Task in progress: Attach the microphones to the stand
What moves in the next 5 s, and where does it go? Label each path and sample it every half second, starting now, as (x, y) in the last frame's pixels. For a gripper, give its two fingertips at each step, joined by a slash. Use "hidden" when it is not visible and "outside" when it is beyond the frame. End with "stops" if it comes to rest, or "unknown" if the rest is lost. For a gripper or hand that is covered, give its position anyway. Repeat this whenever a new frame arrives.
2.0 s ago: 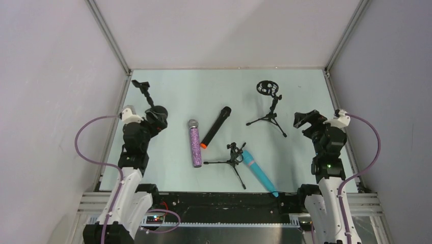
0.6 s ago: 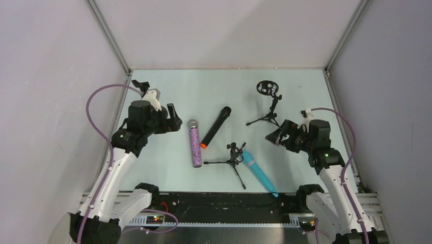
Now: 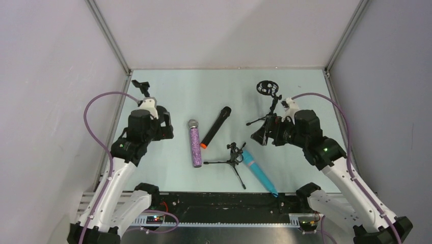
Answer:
black tripod stand with ring clip: (232, 161) (232, 161) (232, 161) (233, 161) (234, 160) (233, 160) (231, 160) (228, 158) (229, 147) (230, 137) (237, 129)
purple glitter microphone: (195, 143) (195, 143) (195, 143) (195, 143) (195, 143) (195, 143) (195, 143) (192, 143) (188, 144) (185, 144) (184, 144)
robot's left gripper: (151, 129)/(172, 128) (150, 129)/(171, 128) (152, 129)/(172, 128) (155, 136)/(174, 133) stops
robot's right gripper: (252, 136)/(268, 134) (237, 142)/(255, 135) (232, 154)/(252, 144) (237, 154)/(257, 144) (233, 154)/(249, 144) (227, 152)/(239, 144) (228, 151)/(235, 145) (222, 151)/(229, 145) (222, 144)/(228, 137) (228, 139)/(231, 130) (240, 130)/(243, 121)

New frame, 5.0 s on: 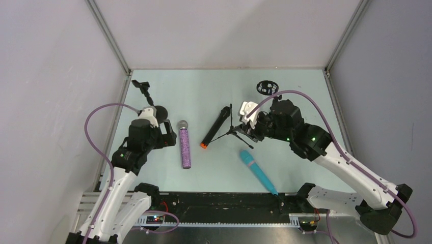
black tripod stand with ring clip: (236, 129) (244, 125) (244, 131) stops
robot's right gripper: (239, 130)/(243, 121) (248, 125)/(251, 117) (247, 131)/(249, 122) (246, 133)/(247, 125) (243, 133)/(244, 125) (238, 129)/(245, 109) (241, 120)/(254, 100) (254, 118)/(273, 108) (253, 127)/(271, 117) (258, 122)/(278, 114) (255, 122)/(271, 115)

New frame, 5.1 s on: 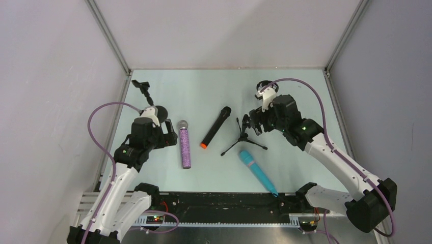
robot's right gripper: (252, 124)/(266, 115) (243, 128)/(253, 115) (245, 126)/(254, 112) (246, 122)/(252, 113) (246, 123)/(249, 116) (245, 127)/(247, 119) (245, 129)/(247, 121) (245, 133)/(249, 112) (244, 131)/(249, 108) (247, 130)/(254, 106) (254, 118)/(271, 103)

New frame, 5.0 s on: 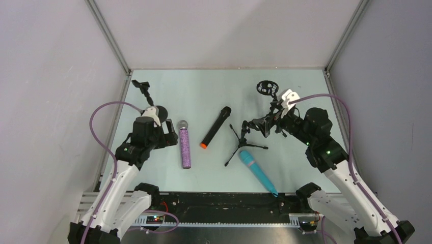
robot's left gripper: (158, 139)/(177, 136) (157, 140)/(176, 136) (155, 138)/(174, 134) (150, 134)/(169, 131) stops
robot's right gripper: (254, 119)/(270, 103) (263, 128)/(282, 123) (257, 149)/(275, 146) (249, 165)/(267, 158) (244, 161)/(260, 154) (245, 161)/(261, 154) (251, 160)/(268, 152) (252, 167)/(266, 162) (251, 170)/(263, 167) (252, 169)/(259, 168) (259, 168)/(266, 168)

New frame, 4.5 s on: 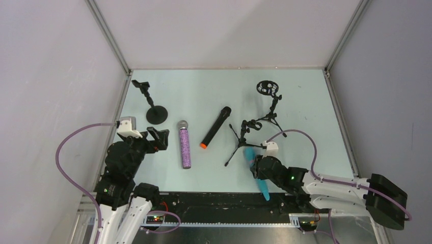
blue microphone: (257, 173) (262, 173) (264, 173) (263, 173) (268, 169) (275, 159) (264, 149) (246, 144) (243, 136) (246, 130) (248, 131)
robot's left gripper: (148, 131)/(168, 129) (148, 131)/(168, 129) (148, 131)/(168, 129) (149, 131)/(168, 129) (149, 131)/(168, 130) (151, 132)/(170, 130) (159, 132)/(177, 131) (178, 134)/(194, 136) (212, 131)/(221, 138) (242, 141)/(248, 151) (255, 145)/(256, 155)
robot's right gripper: (252, 168)/(258, 168) (260, 168)/(266, 168) (257, 166)/(268, 166) (257, 164)/(264, 164) (260, 162)/(266, 162) (270, 149)/(277, 149) (268, 133)/(274, 131) (237, 137)/(243, 133) (236, 128)/(241, 125) (240, 120)/(244, 118) (242, 122)/(245, 120)

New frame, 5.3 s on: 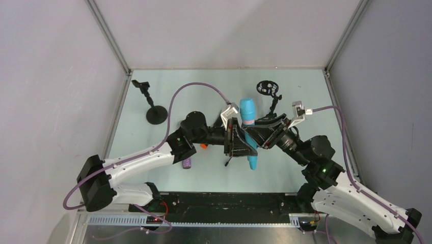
blue microphone: (250, 132) (247, 134) (244, 133) (242, 133) (242, 132) (242, 133) (246, 132) (250, 132) (258, 128) (267, 115) (273, 104)
robot's left gripper: (257, 149)/(258, 153) (247, 149)/(247, 154) (238, 145)/(239, 150) (238, 145)/(239, 150) (238, 143)/(239, 148) (238, 138)/(243, 151) (228, 129)/(237, 136) (212, 131)/(223, 131) (198, 136)/(214, 134) (190, 125)/(209, 128) (191, 100)/(211, 105)
robot's right gripper: (242, 125)/(245, 122) (242, 129)/(245, 125) (241, 129)/(244, 126) (235, 129)/(238, 123) (235, 129)/(236, 126) (235, 129)/(237, 126) (238, 129)/(242, 127) (243, 129)/(247, 127) (250, 125)/(255, 123) (256, 116)/(262, 114) (266, 99)/(273, 97)

